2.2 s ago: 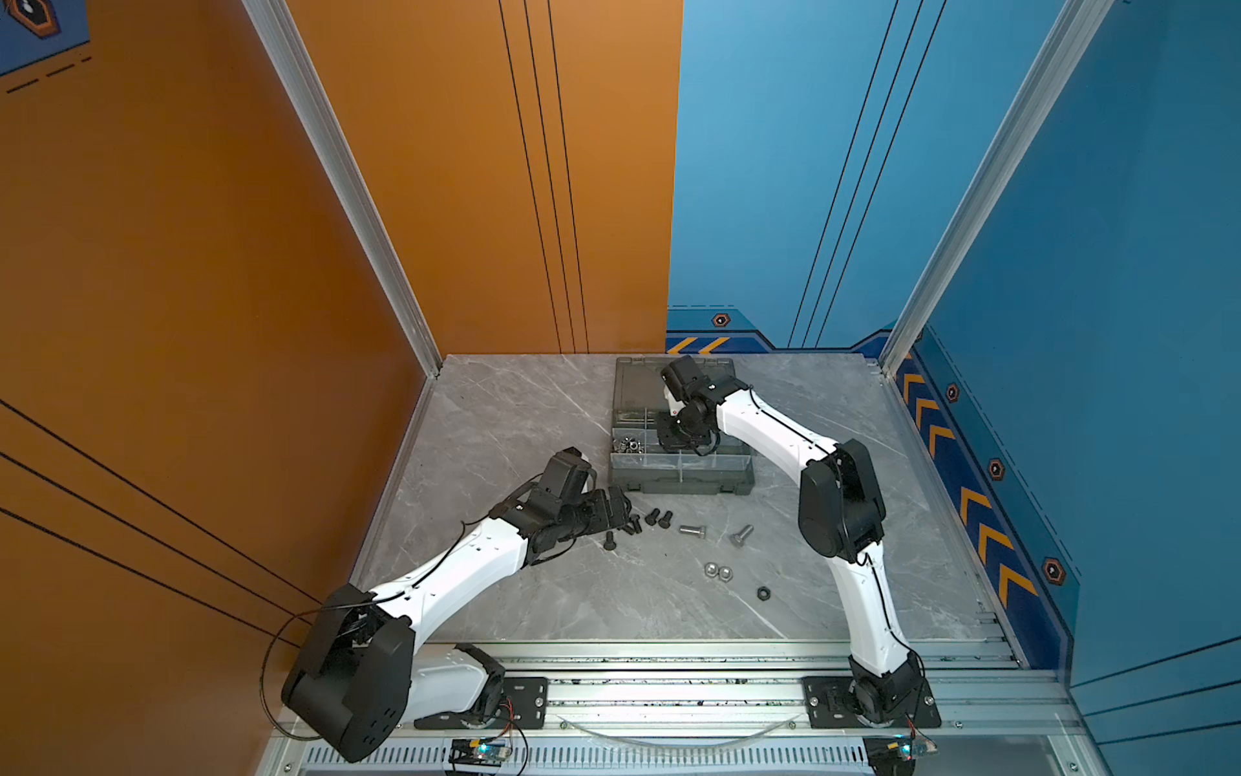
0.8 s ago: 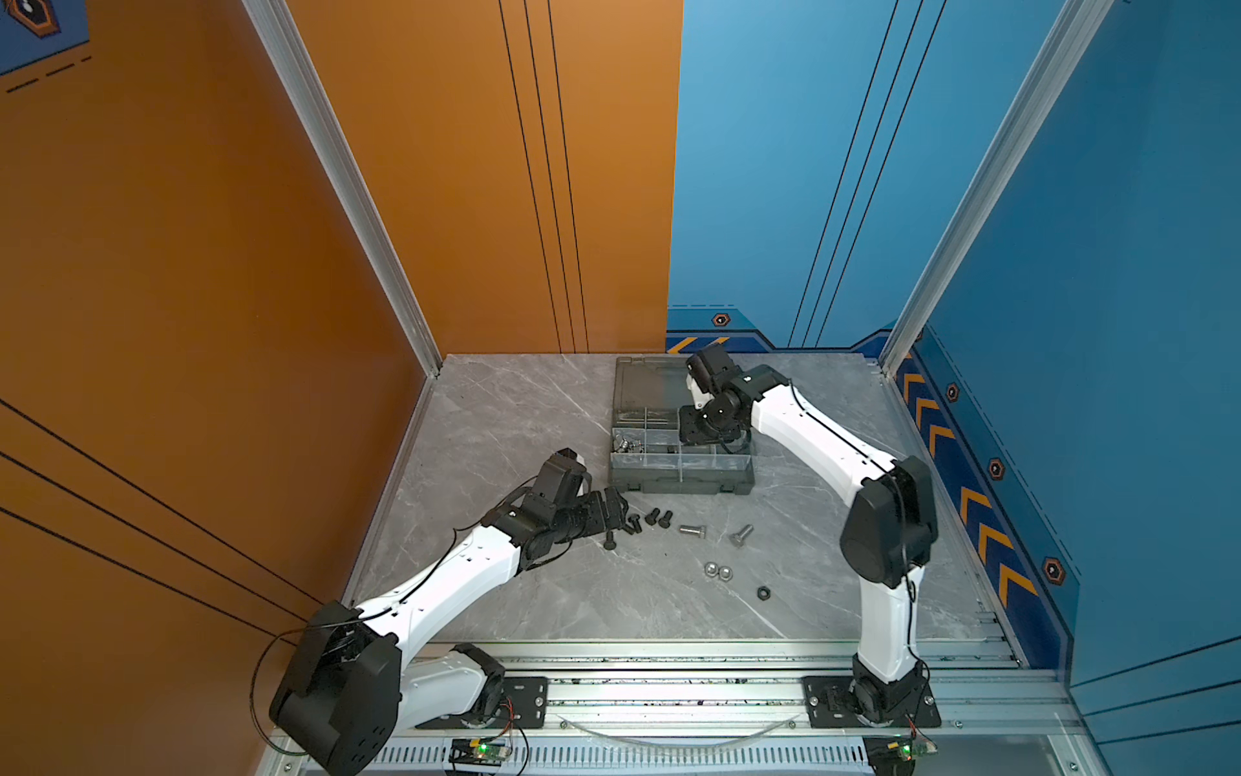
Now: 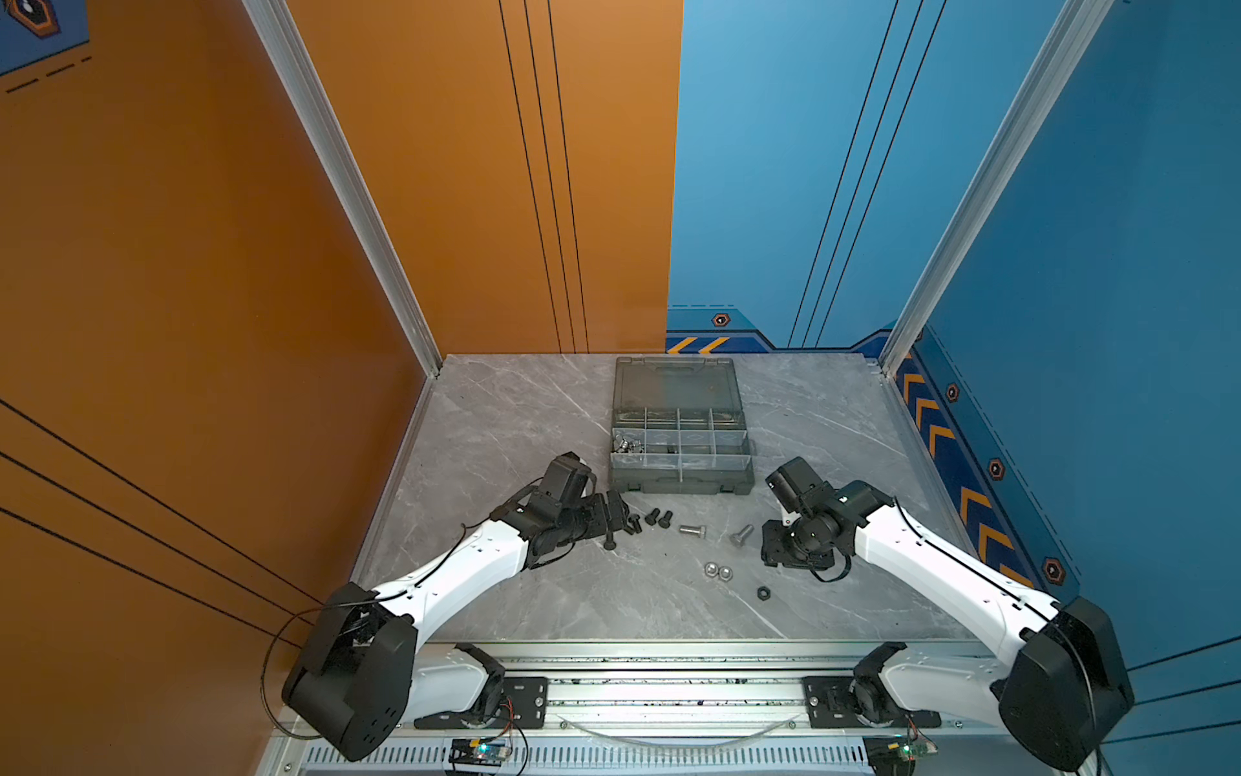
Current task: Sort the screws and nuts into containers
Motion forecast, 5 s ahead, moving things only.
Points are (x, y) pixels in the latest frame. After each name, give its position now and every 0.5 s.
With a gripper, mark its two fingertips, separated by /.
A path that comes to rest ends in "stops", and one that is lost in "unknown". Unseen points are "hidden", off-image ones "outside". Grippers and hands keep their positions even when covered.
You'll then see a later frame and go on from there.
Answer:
black nut: (764, 592) (764, 592) (764, 592) (764, 592) (764, 592) hidden hidden hidden hidden hidden (669, 448)
robot's right gripper: (763, 557)/(792, 560) (755, 581)/(783, 584) (750, 586)/(776, 590) (752, 589)/(772, 592) (755, 591)/(768, 593) (751, 575)/(760, 577) (712, 486)/(721, 486) (675, 439)/(683, 439) (664, 442)/(671, 442) (661, 443)/(675, 443) (669, 436)/(688, 435)

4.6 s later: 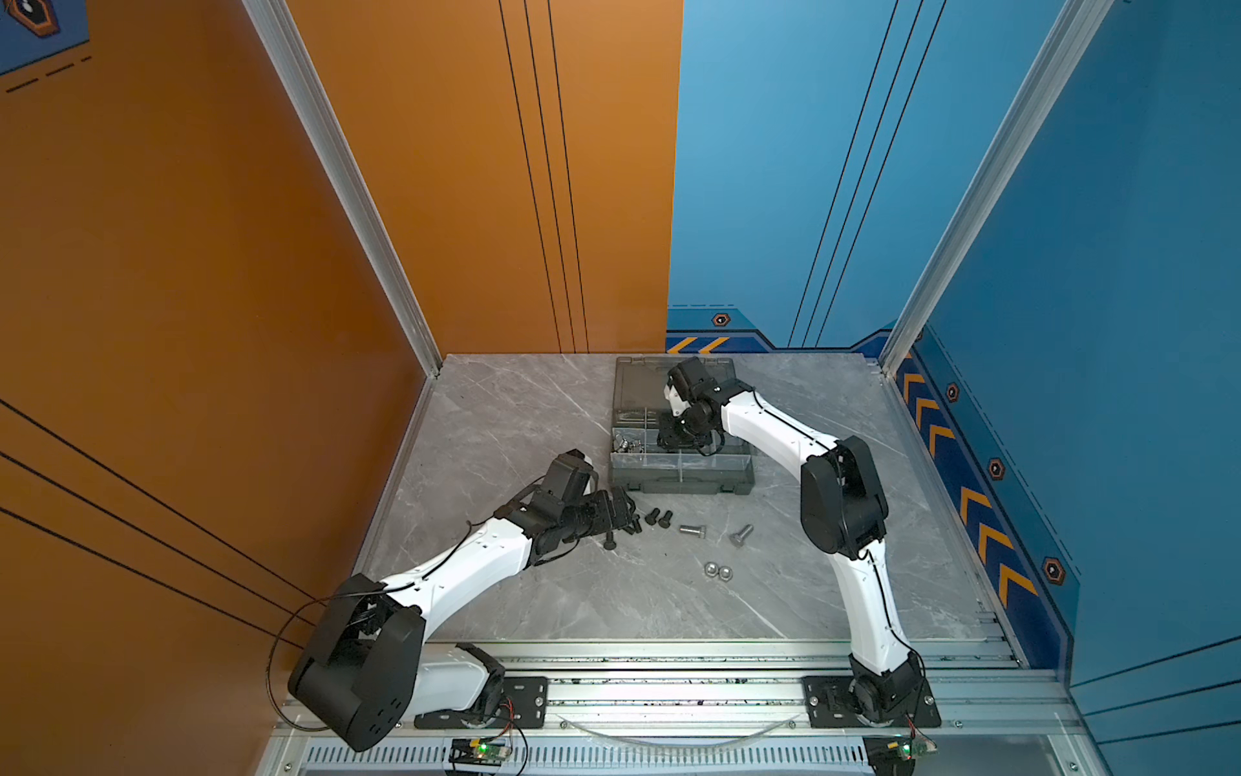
robot's right gripper: (659, 442)/(675, 442) (678, 435)/(698, 433) (717, 501)/(741, 496) (728, 536)/(754, 532) (727, 556)/(755, 552) (722, 563)/(751, 560) (722, 579)/(751, 574) (718, 583)/(745, 578) (716, 583)/(743, 578) (711, 576)/(735, 571) (713, 575)/(733, 572)

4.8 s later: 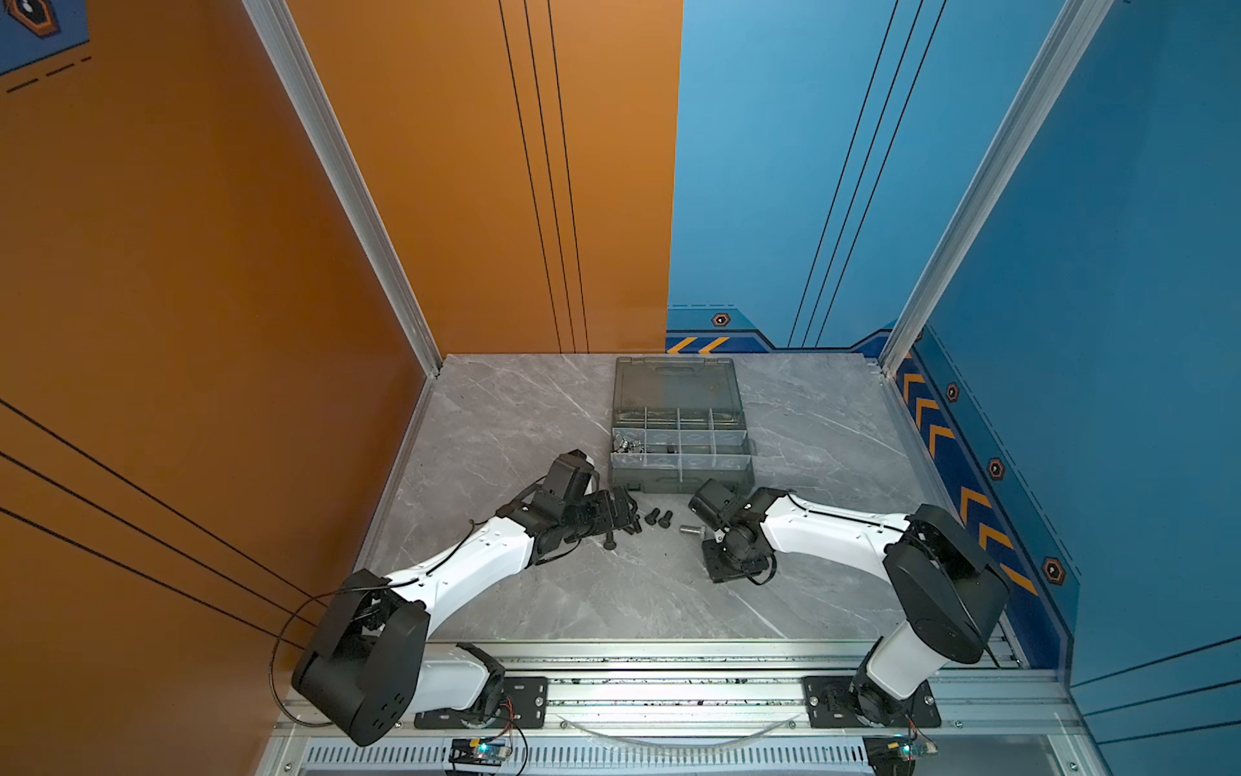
robot's right gripper: (713, 575)/(733, 572) (715, 576)/(730, 574) (722, 570)/(733, 568) (722, 483)/(733, 483) (702, 444)/(712, 444) (697, 445)/(707, 444) (696, 440)/(706, 440) (693, 442)/(712, 441) (710, 472)/(735, 468) (717, 554)/(744, 545) (703, 576)/(727, 563)

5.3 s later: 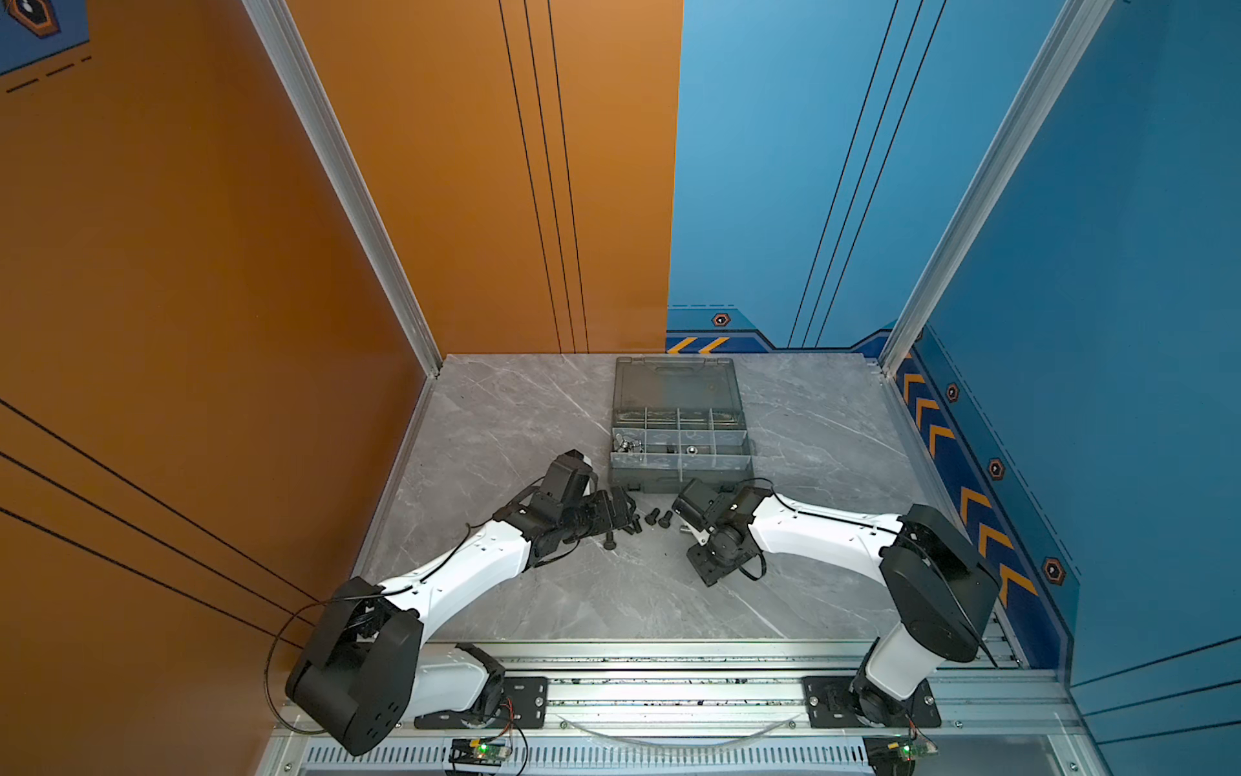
robot's left gripper: (594, 519)/(635, 505) (594, 519)/(635, 505) (594, 519)/(635, 505) (594, 519)/(635, 505) (594, 520)/(635, 506) (594, 520)/(634, 506) (593, 520)/(634, 506) (593, 520)/(634, 506) (592, 520)/(633, 506) (586, 524)/(627, 510) (570, 533)/(610, 516)
robot's right gripper: (701, 573)/(723, 559) (700, 568)/(719, 554) (703, 566)/(715, 558) (708, 553)/(717, 548) (703, 465)/(713, 463) (695, 435)/(704, 434) (692, 438)/(702, 438) (692, 439)/(708, 438) (696, 445)/(715, 442) (693, 472)/(712, 466) (659, 498)/(680, 490)

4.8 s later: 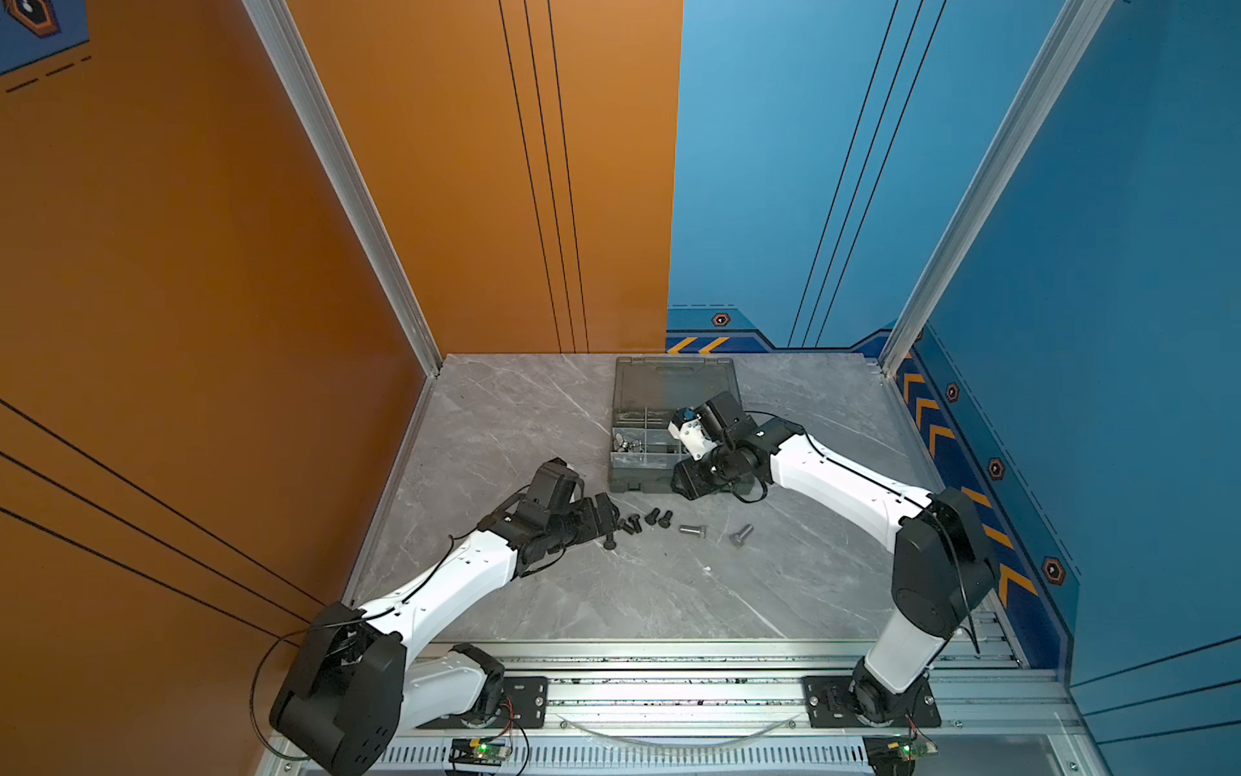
robot's left gripper: (576, 529)/(617, 513) (558, 542)/(596, 522) (546, 547)/(582, 524) (543, 551)/(579, 527) (543, 551)/(578, 528) (543, 551)/(578, 528) (544, 554)/(579, 530) (544, 555)/(580, 531) (554, 554)/(590, 532) stops
robot's right gripper: (672, 488)/(691, 479) (634, 514)/(657, 509) (604, 537)/(627, 531) (600, 552)/(621, 546) (600, 552)/(622, 545) (601, 550)/(618, 545) (607, 546)/(616, 543) (627, 498)/(636, 495) (658, 461)/(667, 459) stops

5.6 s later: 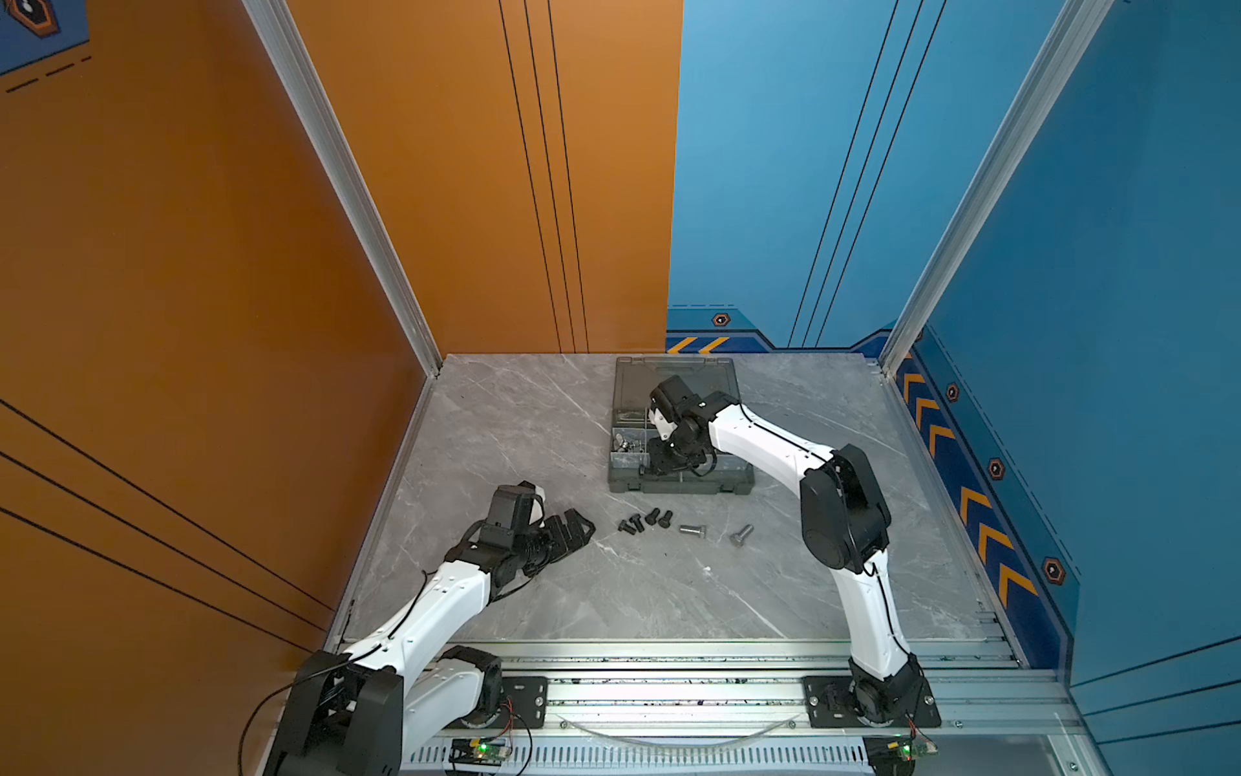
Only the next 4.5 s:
robot's right gripper: (653, 470)/(670, 466) (656, 464)/(675, 459) (628, 528)/(644, 514) (618, 533)/(632, 517) (612, 528)/(625, 515) (615, 531)/(627, 518) (618, 531)/(627, 521) (624, 527)/(631, 521) (637, 472)/(644, 467) (650, 467)/(658, 462)

